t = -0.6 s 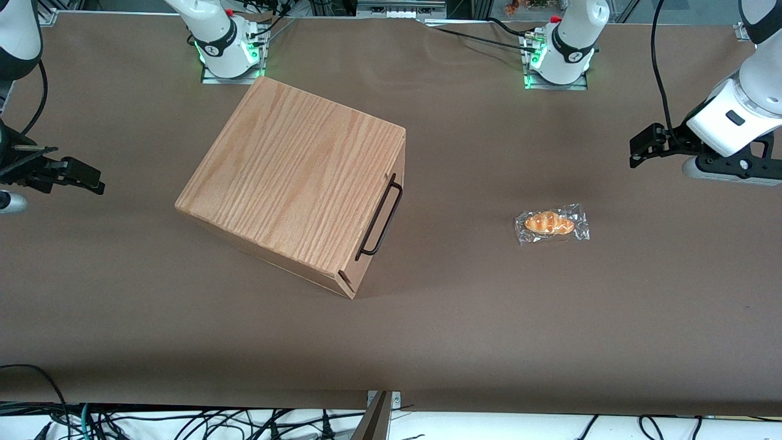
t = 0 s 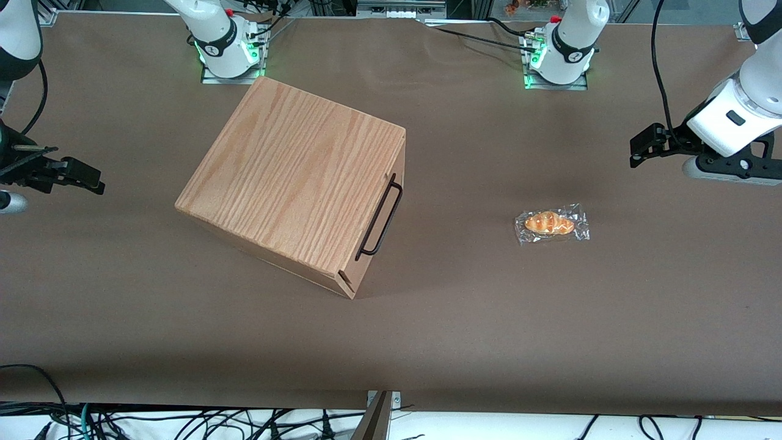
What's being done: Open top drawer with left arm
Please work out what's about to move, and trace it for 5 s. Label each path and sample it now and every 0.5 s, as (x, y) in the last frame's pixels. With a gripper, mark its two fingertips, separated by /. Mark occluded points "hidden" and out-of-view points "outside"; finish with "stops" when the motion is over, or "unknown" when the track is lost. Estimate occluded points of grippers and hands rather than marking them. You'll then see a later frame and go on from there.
wooden top drawer with black handle: (323, 198) (323, 198) (323, 198) (323, 198) (323, 198) (323, 198) (323, 198) (323, 198) (328, 200) (338, 204) (349, 207)
gripper: (633, 163)/(683, 168) (633, 163)/(683, 168) (633, 162)/(683, 167) (633, 161)/(683, 166) (584, 155)/(628, 164) (493, 176)/(532, 193) (423, 199)/(460, 221) (392, 214)/(426, 234) (383, 213)/(417, 234) (385, 218)/(418, 237) (396, 229)/(429, 248)

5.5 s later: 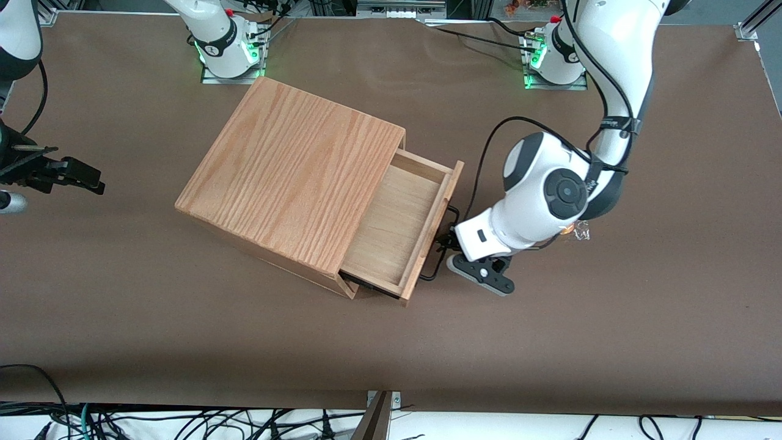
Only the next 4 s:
wooden top drawer with black handle: (378, 218) (412, 229) (419, 231) (417, 230) stops
gripper: (439, 249)/(473, 267) (476, 263)/(510, 281) (481, 262)/(515, 279) (477, 241)/(510, 259) (512, 220)/(547, 239) (598, 189)/(645, 206) (628, 187)/(681, 194) (625, 168)/(674, 172) (627, 165)/(676, 169)

